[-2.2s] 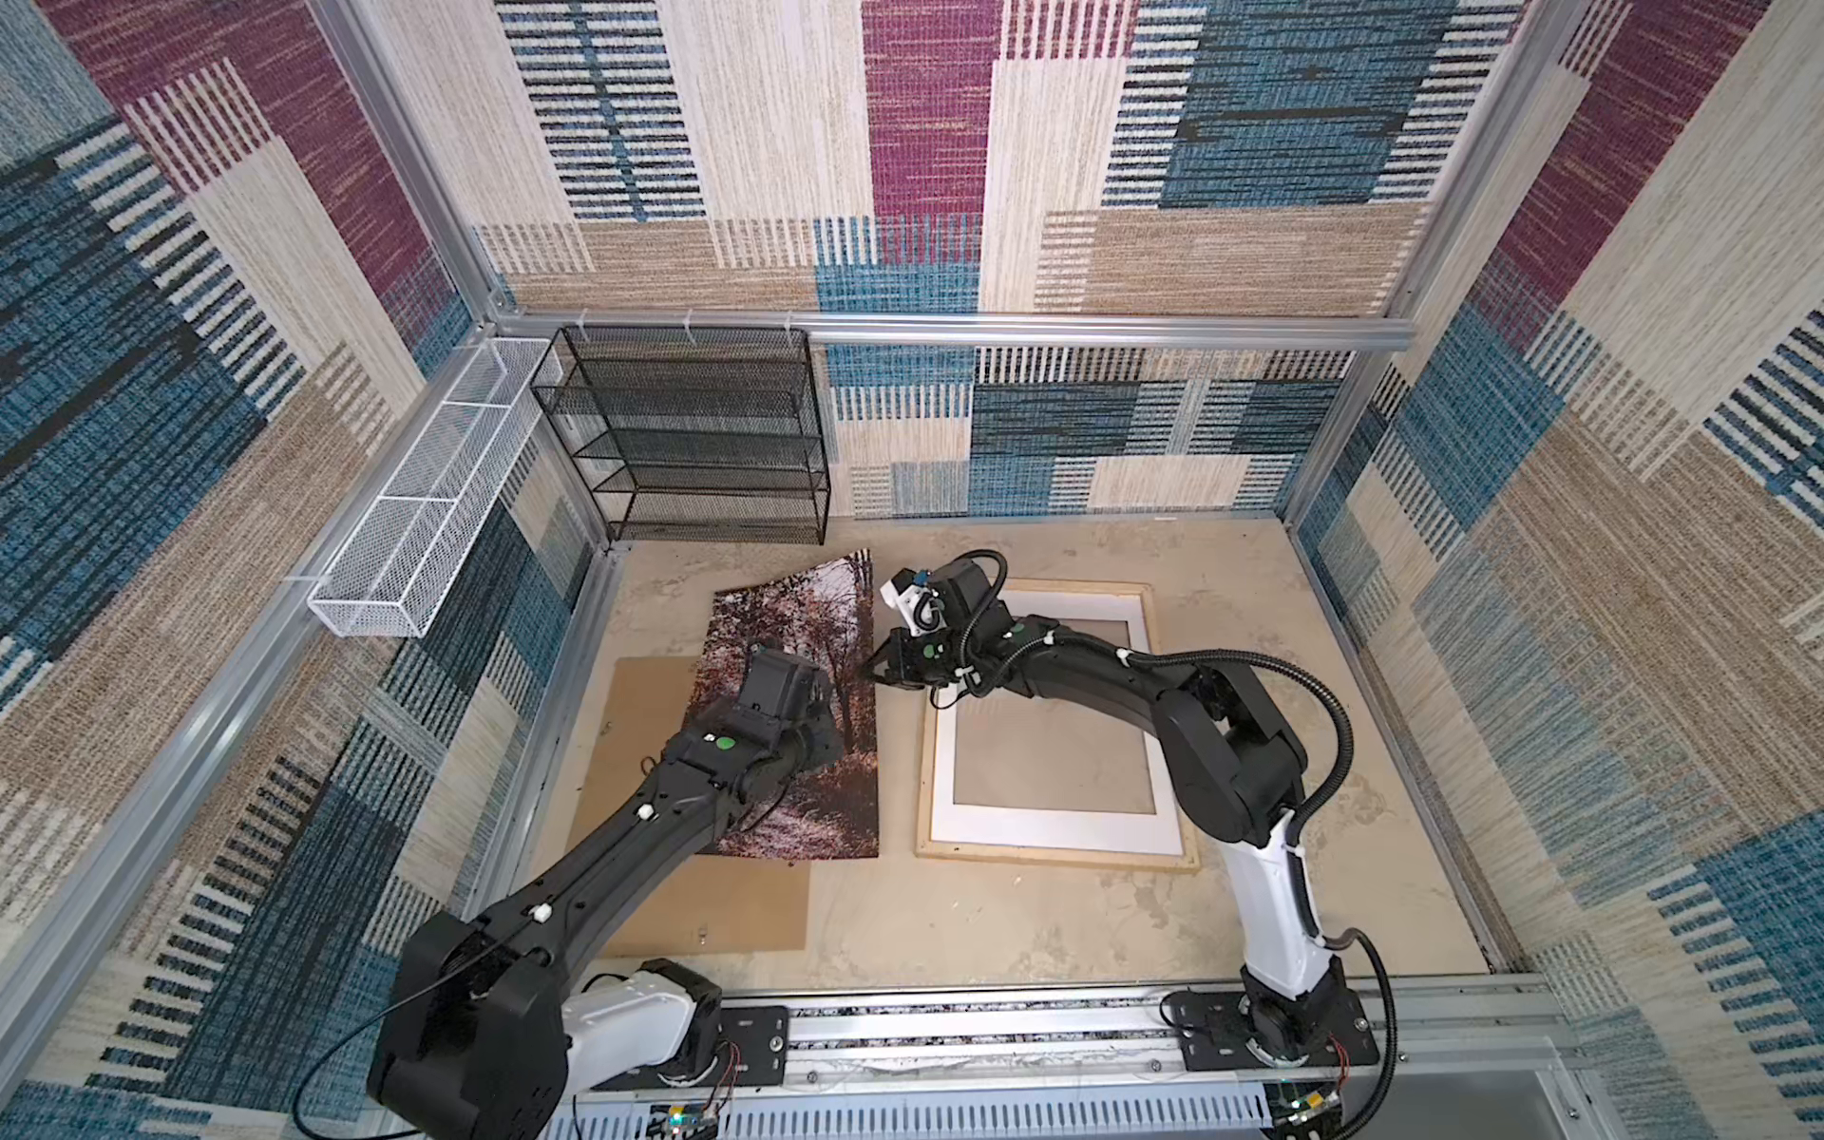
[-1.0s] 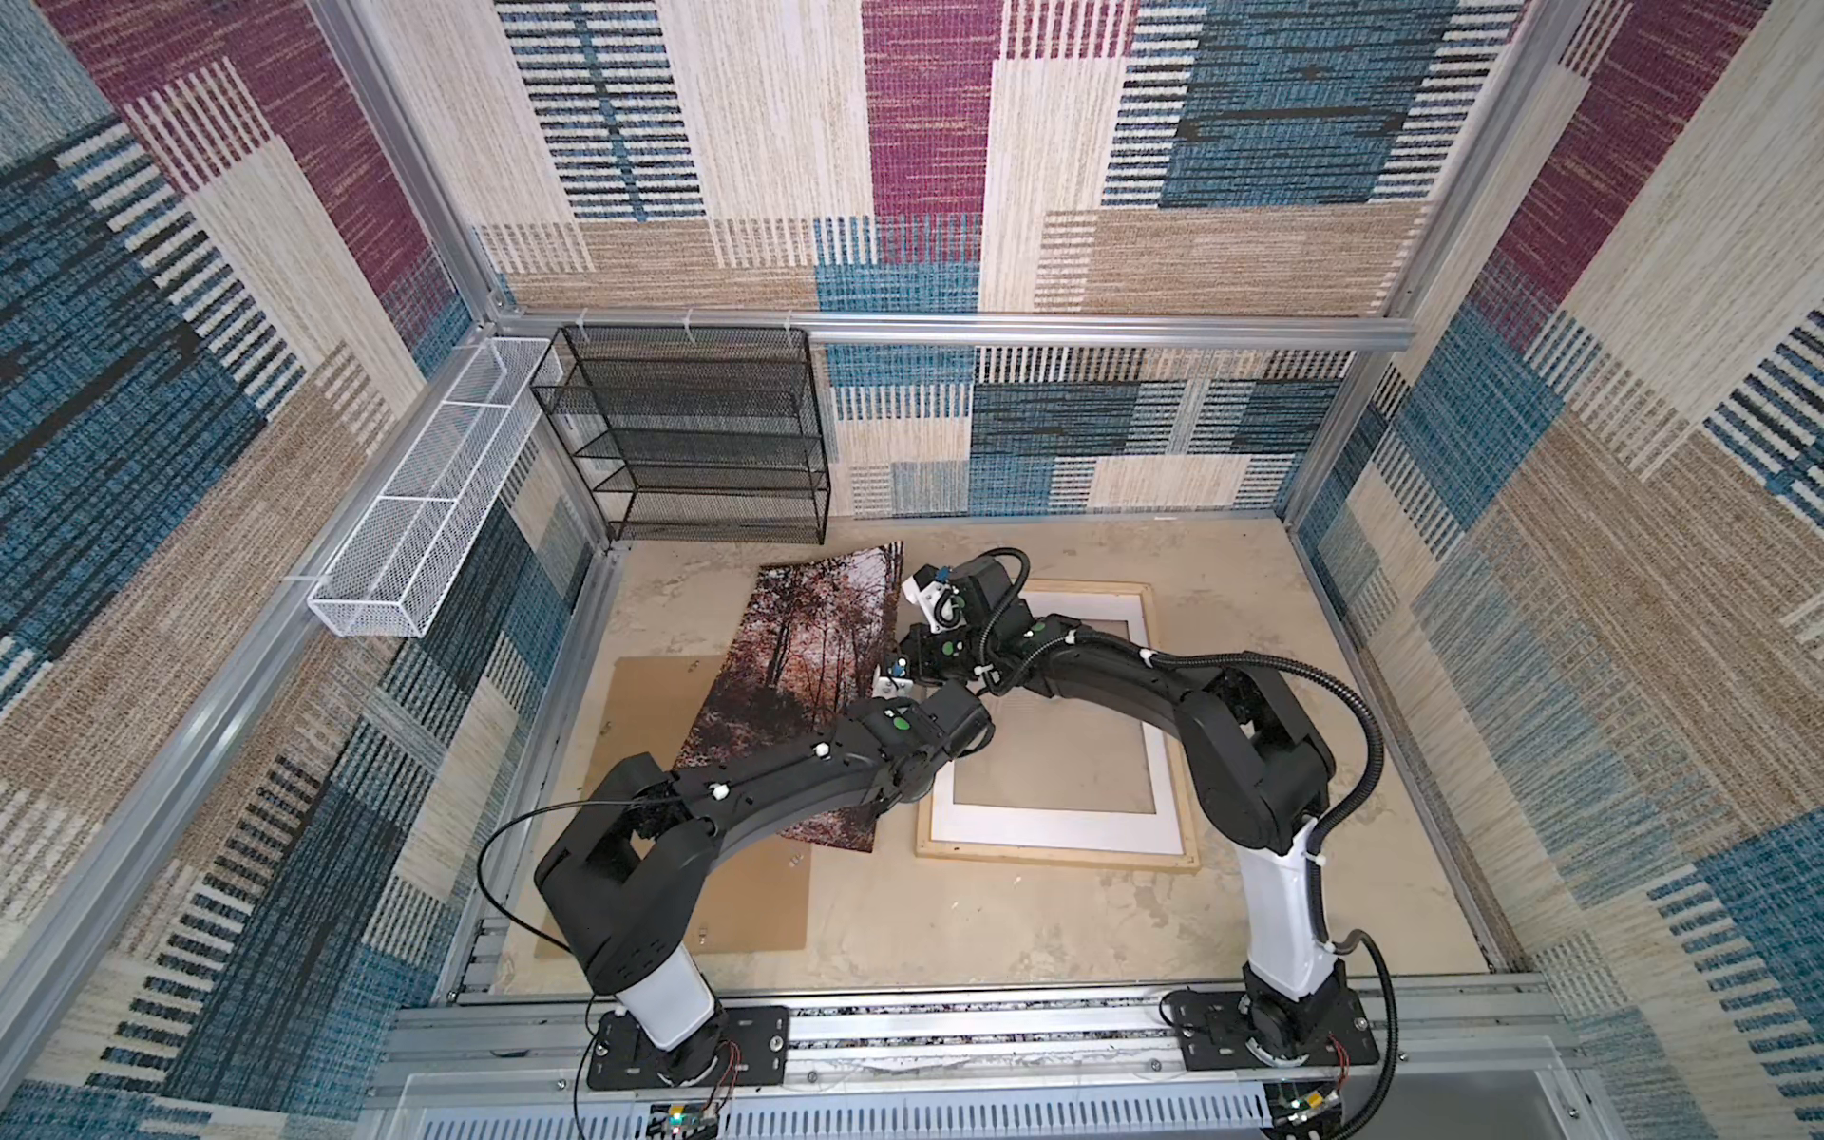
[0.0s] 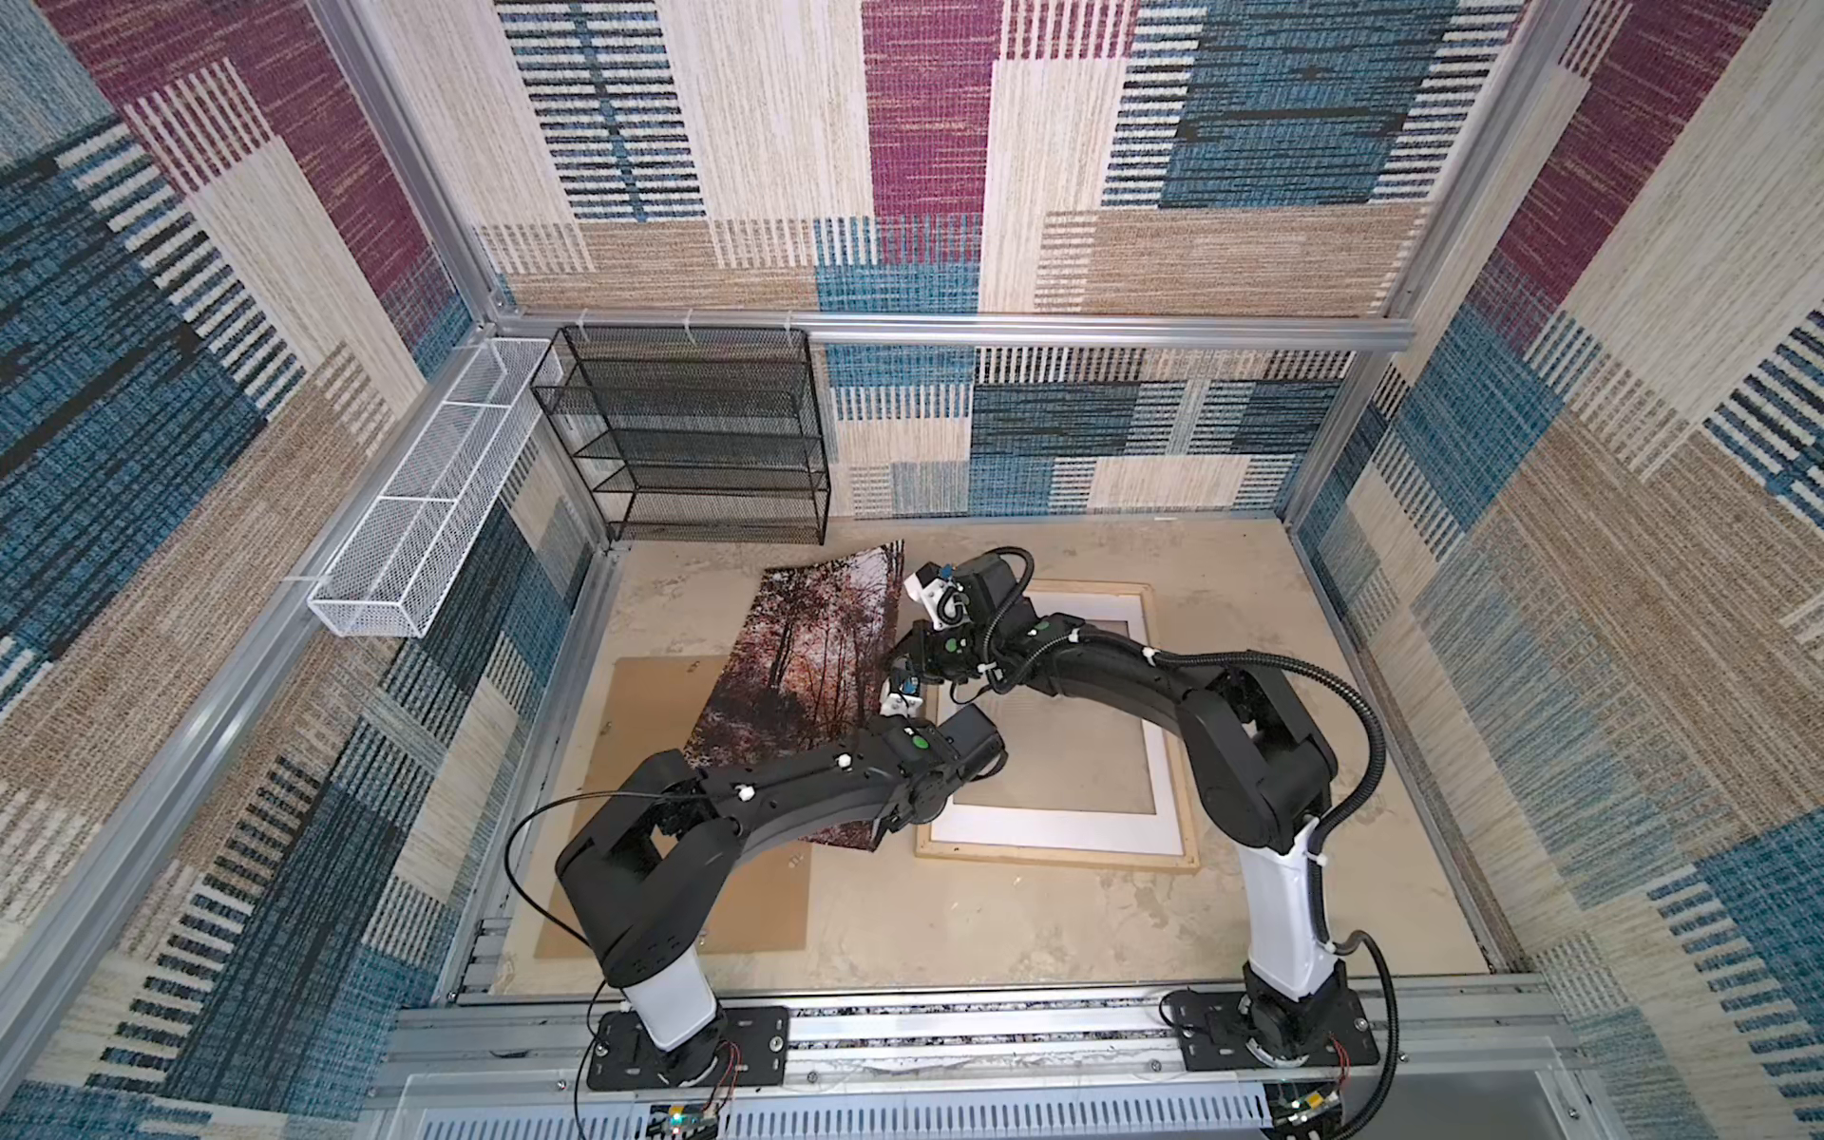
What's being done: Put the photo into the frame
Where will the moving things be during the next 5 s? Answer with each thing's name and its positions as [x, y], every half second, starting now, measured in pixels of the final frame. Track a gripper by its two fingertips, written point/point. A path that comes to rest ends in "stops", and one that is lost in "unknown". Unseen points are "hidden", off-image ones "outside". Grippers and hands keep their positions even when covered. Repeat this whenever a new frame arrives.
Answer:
forest photo print with white back: [807, 684] [813, 681] [820, 677] [848, 655] [935, 584] [990, 551] [944, 613] [923, 653] [922, 668] stops
robot's left gripper: [857, 760]/[882, 764] [863, 764]/[875, 766] [863, 759]/[864, 759] [868, 724]/[869, 724] [909, 651]/[910, 651] [964, 593]/[965, 594] [850, 673]/[851, 673] [841, 717]/[842, 717] [824, 747]/[825, 747] stops
robot's right gripper: [880, 663]/[880, 663] [881, 660]/[881, 660] [881, 659]/[885, 660] [904, 627]/[925, 631] [1035, 589]/[1059, 594] [1087, 619]/[1119, 631] [1074, 638]/[1107, 654] [1034, 660]/[1067, 676] [1007, 661]/[1039, 674] [985, 668]/[1006, 676] [988, 666]/[996, 670]

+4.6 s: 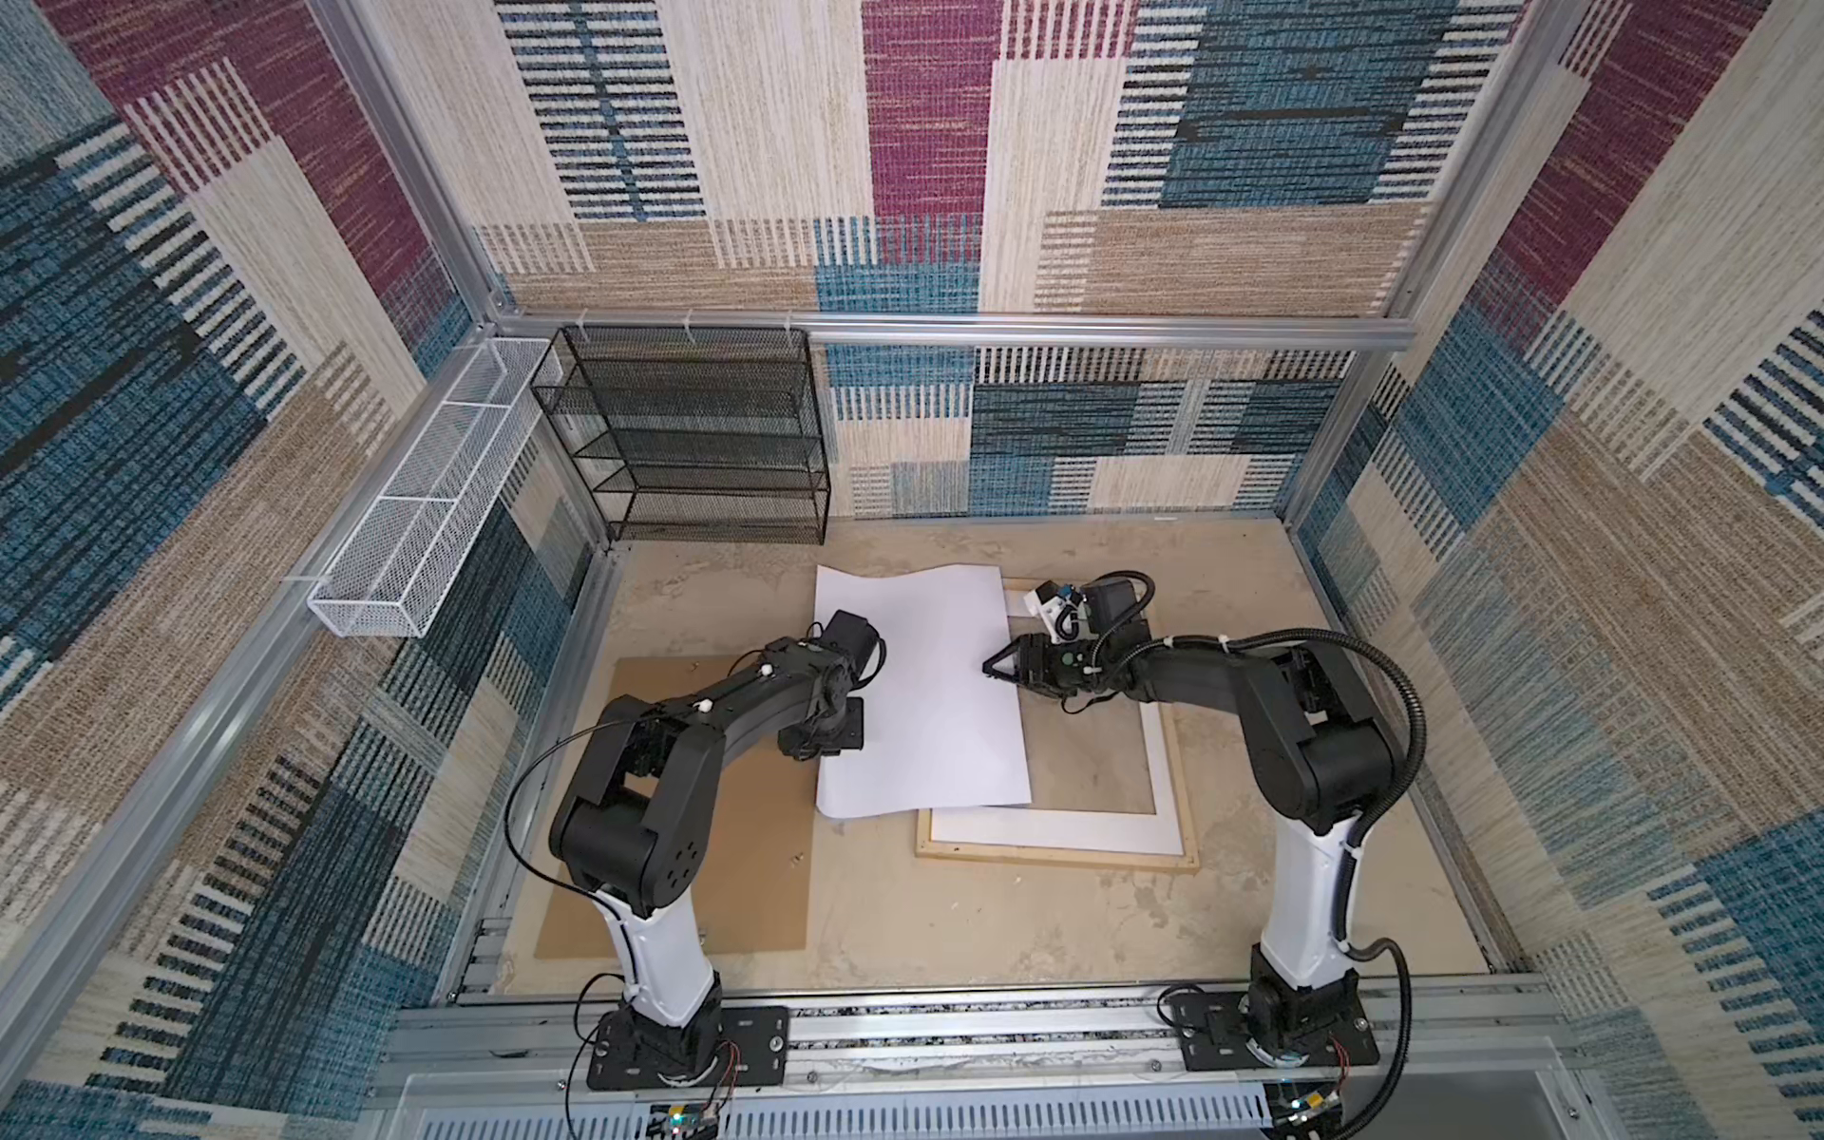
forest photo print with white back: [921, 687] [918, 681] [932, 664] [1015, 653] [1060, 655] [1057, 687] [1060, 690] [1060, 701] [1053, 713] stops
robot's left gripper: [824, 744]/[824, 744] [824, 739]/[824, 739] [843, 724]/[844, 724] [920, 704]/[921, 703] [954, 708]/[954, 708] [952, 740]/[953, 740] [957, 744]/[958, 744] [959, 756]/[959, 755] [933, 764]/[955, 761] [927, 746]/[951, 743] [917, 724]/[936, 724]
robot's right gripper: [984, 667]/[1003, 675] [990, 666]/[994, 668] [1003, 650]/[1003, 650] [1089, 654]/[1089, 654] [1151, 666]/[1152, 666] [1151, 693]/[1152, 693] [1154, 696]/[1155, 696] [1156, 707]/[1157, 707] [1154, 706]/[1172, 712] [1152, 693]/[1186, 705] [1143, 679]/[1175, 691]

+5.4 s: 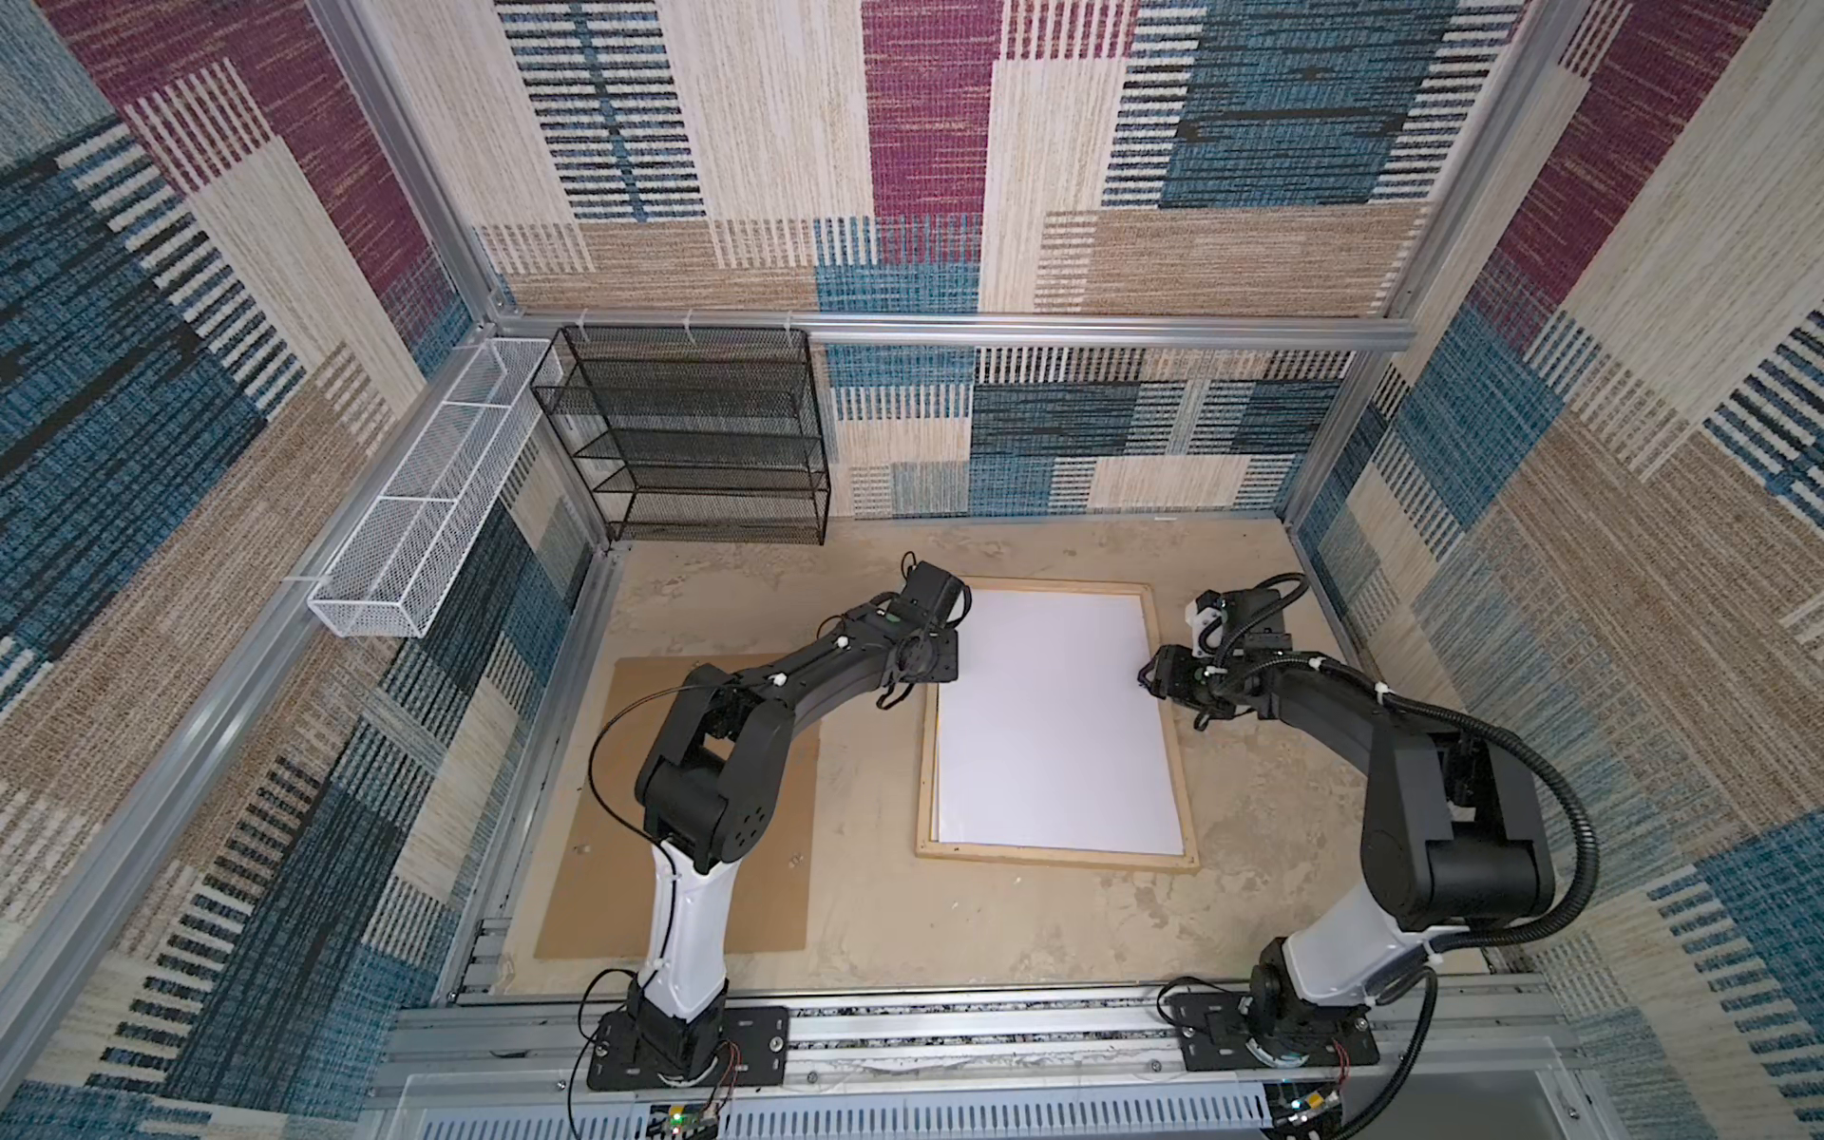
forest photo print with white back: [1052, 715] [1052, 715] [1052, 715] [1052, 715] [1052, 715] [1052, 715] [1050, 717] [1052, 718] [1085, 712] [1137, 701] [1143, 707]
wooden picture frame: [1052, 718] [1052, 718] [1052, 718] [1052, 718] [1052, 718] [1052, 718] [1050, 718] [1054, 720] [1087, 714] [1137, 701] [1143, 710]
robot's left gripper: [918, 659]/[943, 659] [938, 600]/[963, 599] [943, 595]/[967, 593] [953, 596]/[977, 595] [941, 592]/[965, 590] [899, 675]/[920, 674] [922, 693]/[938, 691] [926, 710]/[942, 710] [945, 702]/[960, 701] [1015, 699]/[1030, 698] [975, 678]/[1003, 677]
robot's right gripper: [1141, 675]/[1173, 686] [1139, 675]/[1171, 685] [1140, 672]/[1173, 682] [1139, 672]/[1172, 682] [1141, 669]/[1174, 679] [1148, 668]/[1173, 676] [1151, 674]/[1165, 678] [1149, 675]/[1161, 679] [1160, 664]/[1175, 667] [1224, 657]/[1244, 665] [1222, 645]/[1255, 658]

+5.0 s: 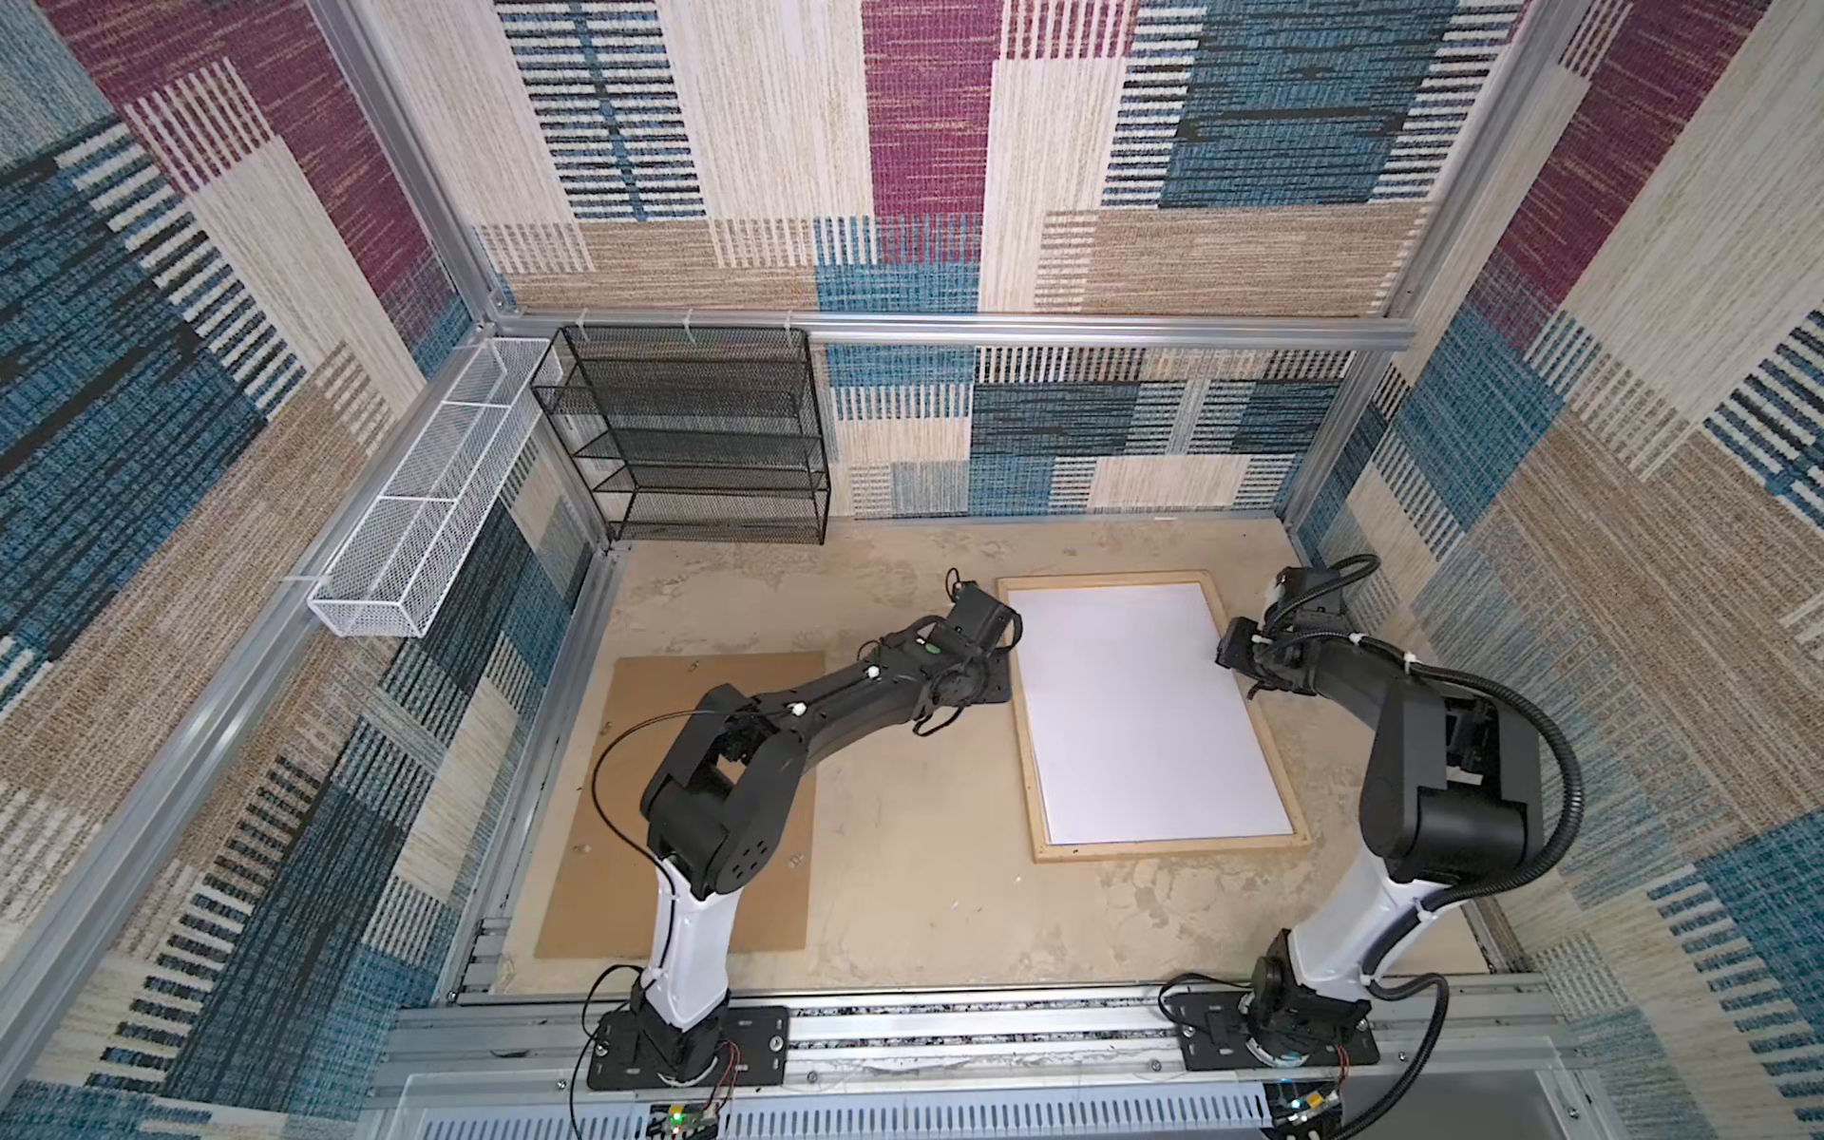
brown backing board: [695, 801] [695, 801] [695, 801] [800, 758] [849, 735] [855, 732] [855, 732] [855, 732] [853, 726] [850, 718] [847, 710]
robot's left gripper: [975, 678]/[1003, 677] [783, 746]/[816, 743] [768, 787]/[796, 784] [870, 727]/[894, 724] [910, 680]/[935, 678] [804, 756]/[839, 751] [771, 891]/[807, 872] [775, 899]/[812, 874] [779, 876]/[814, 851] [786, 858]/[818, 835] [763, 823]/[795, 798]
robot's right gripper: [1222, 645]/[1255, 658] [1200, 623]/[1234, 636] [1168, 616]/[1201, 626] [1073, 625]/[1103, 628] [983, 654]/[1010, 653] [945, 675]/[972, 669] [948, 706]/[978, 700] [953, 716]/[983, 709] [953, 719]/[983, 712] [948, 723]/[977, 717] [943, 727]/[970, 721]

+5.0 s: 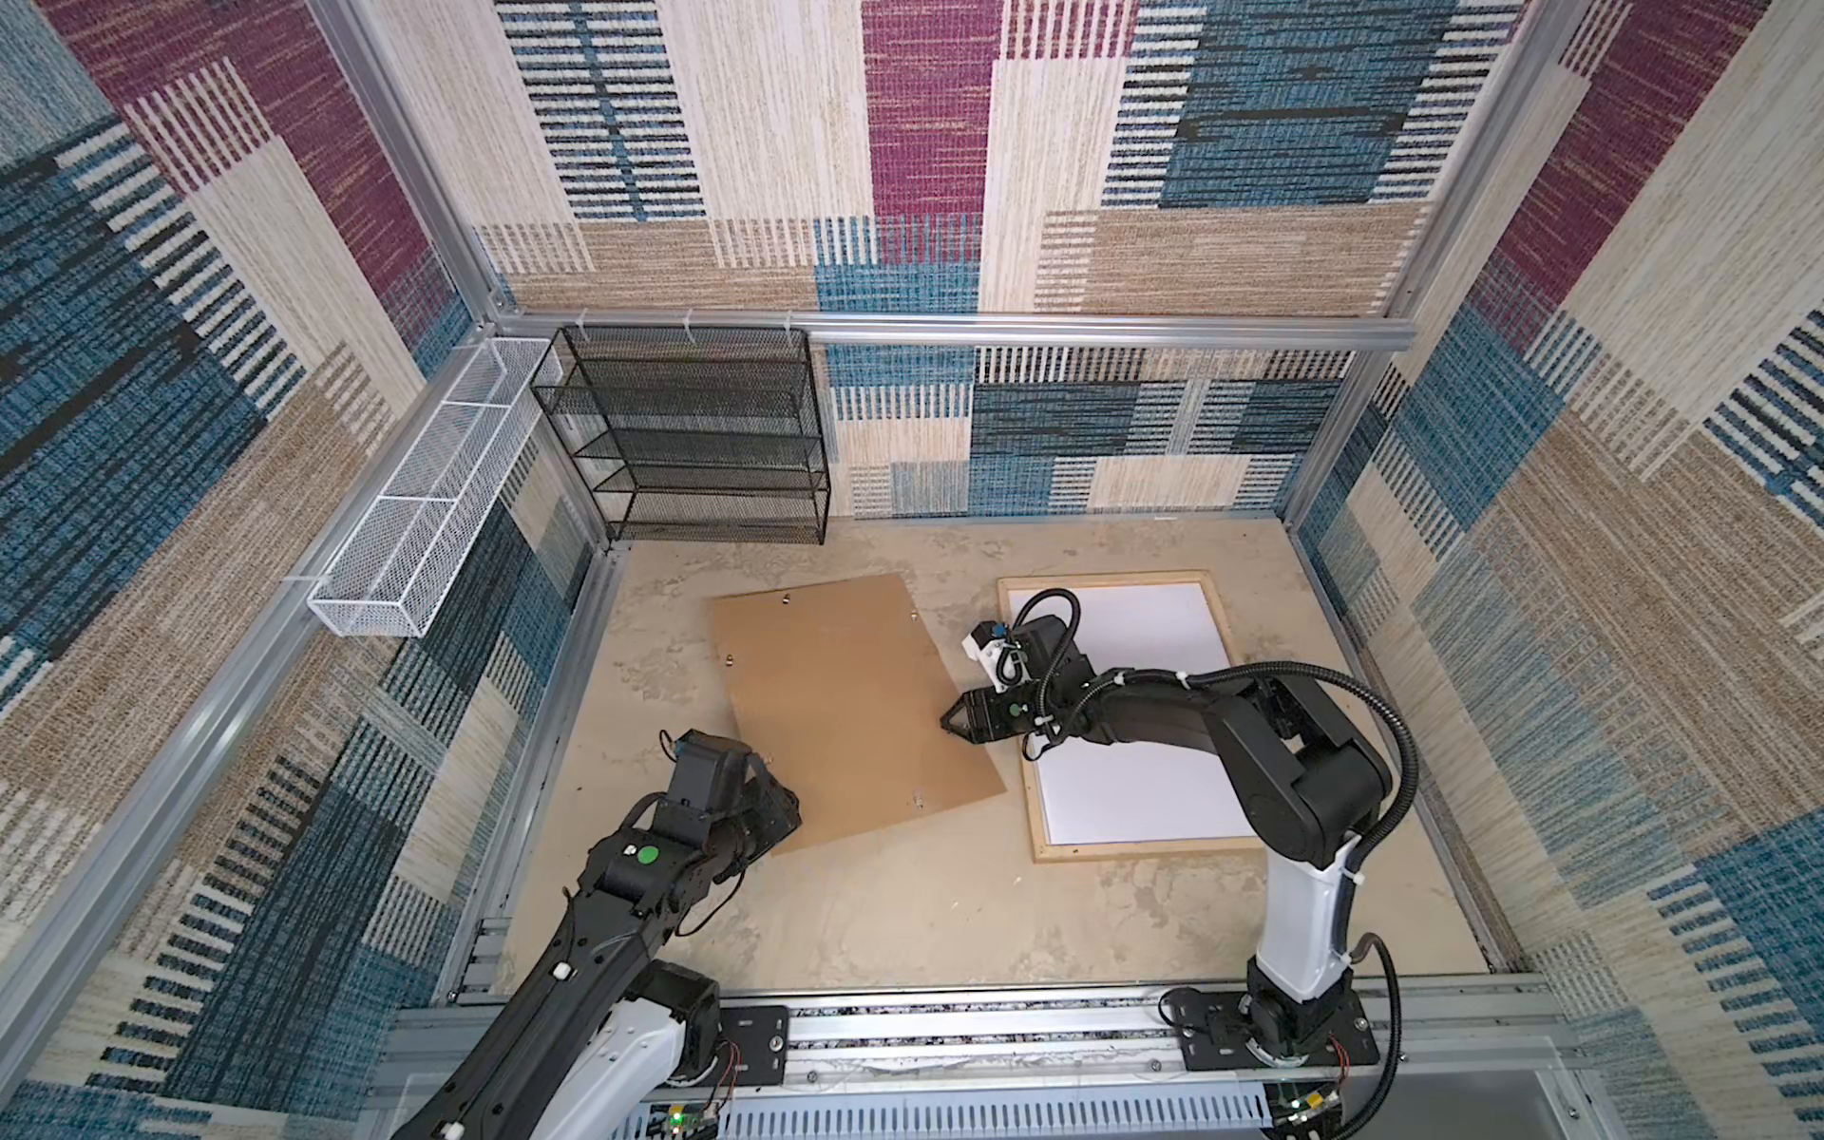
brown backing board: [847, 710] [840, 694] [841, 670] [851, 651] [847, 655] [841, 700] [841, 707] [841, 707] [845, 706] [866, 703] [869, 704]
robot's left gripper: [763, 823]/[795, 798] [750, 799]/[779, 773] [744, 754]/[772, 730] [786, 712]/[812, 693] [770, 682]/[801, 665] [776, 699]/[807, 685] [717, 788]/[753, 764] [691, 806]/[722, 775] [711, 782]/[735, 759] [762, 799]/[785, 778] [755, 822]/[782, 800]
robot's right gripper: [943, 727]/[970, 721] [938, 732]/[963, 727] [931, 739]/[956, 735] [929, 740]/[953, 736] [930, 744]/[953, 740] [931, 746]/[955, 742] [936, 743]/[965, 738] [931, 730]/[965, 723] [928, 717]/[963, 711] [941, 683]/[976, 677] [940, 677]/[975, 670]

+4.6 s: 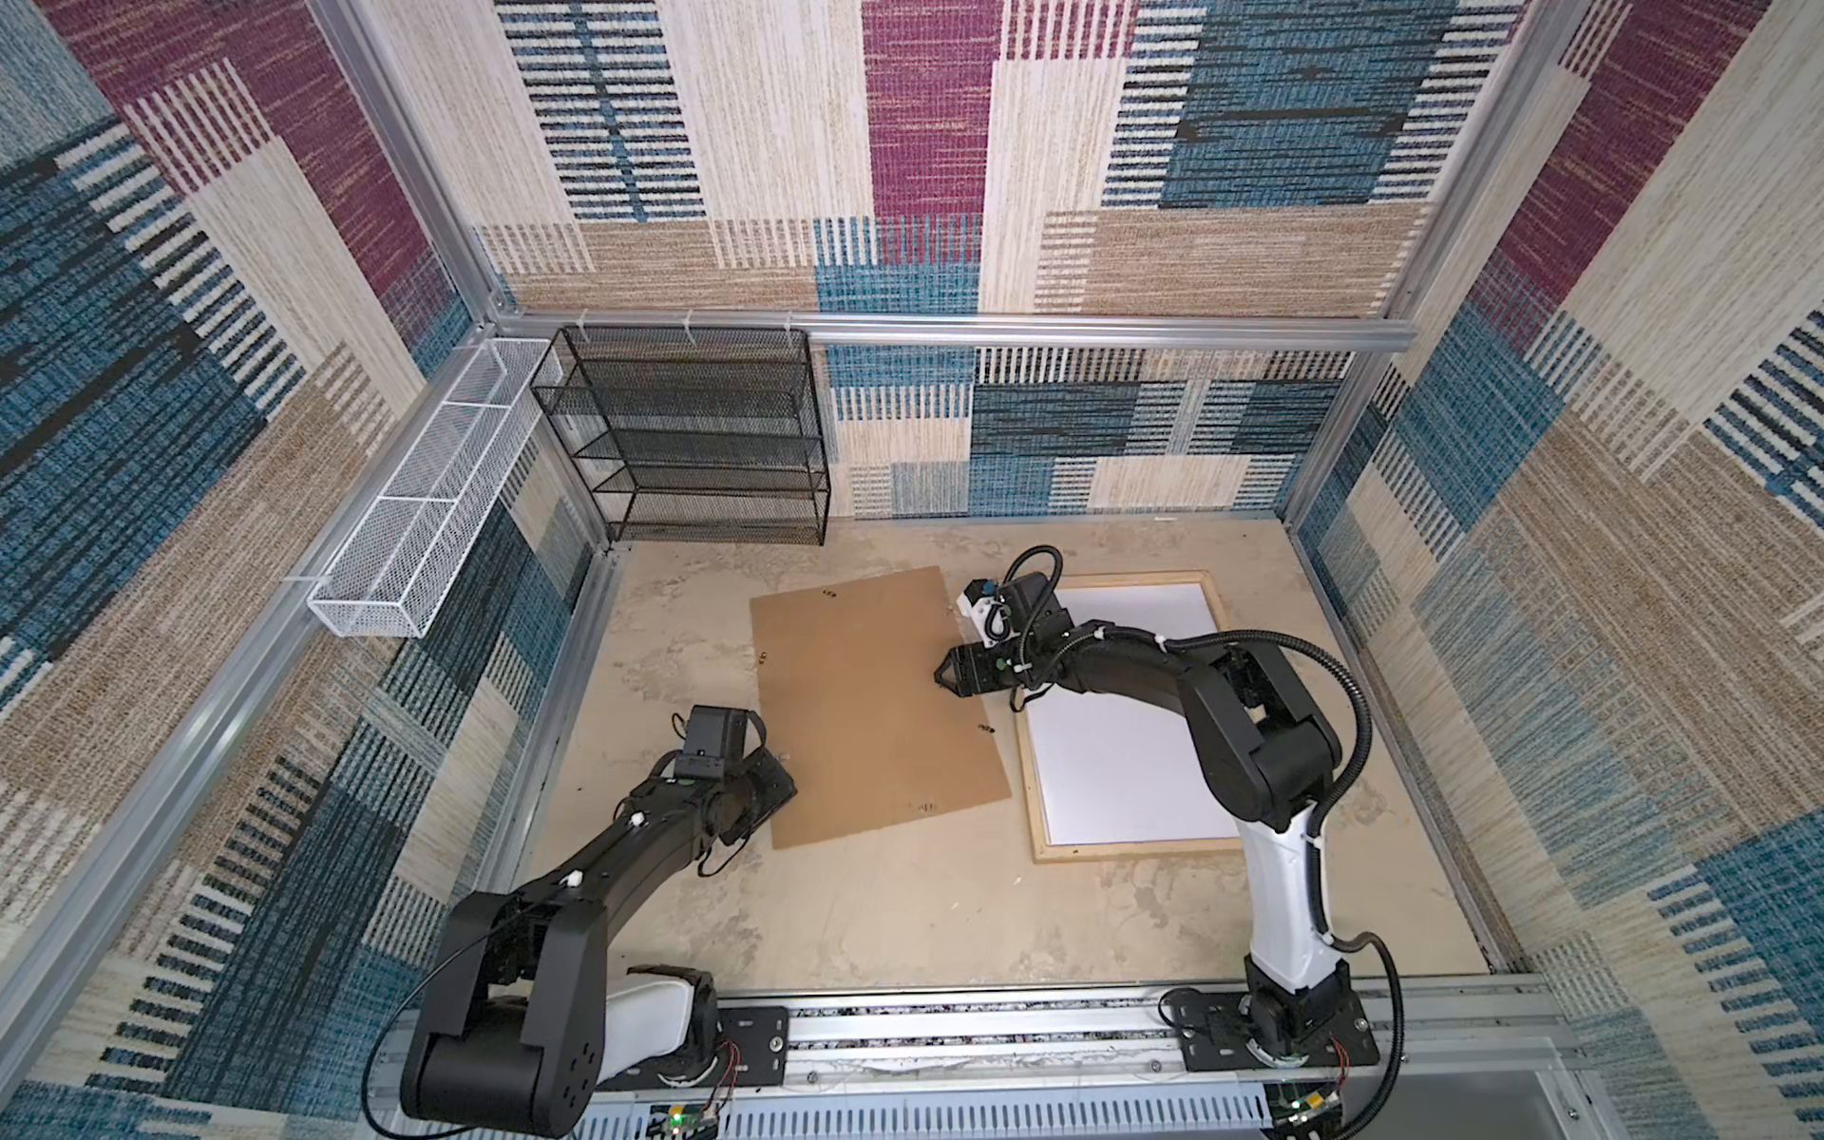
brown backing board: [869, 704] [869, 704] [872, 698] [870, 706] [869, 710] [869, 710] [871, 707] [872, 689] [868, 671] stops
robot's left gripper: [766, 805]/[789, 785] [756, 821]/[784, 799] [773, 793]/[798, 777] [782, 754]/[810, 738] [754, 821]/[786, 803] [767, 819]/[802, 807] [782, 814]/[818, 803] [785, 771]/[821, 758] [785, 740]/[818, 724] [790, 724]/[813, 710] [801, 721]/[811, 715]

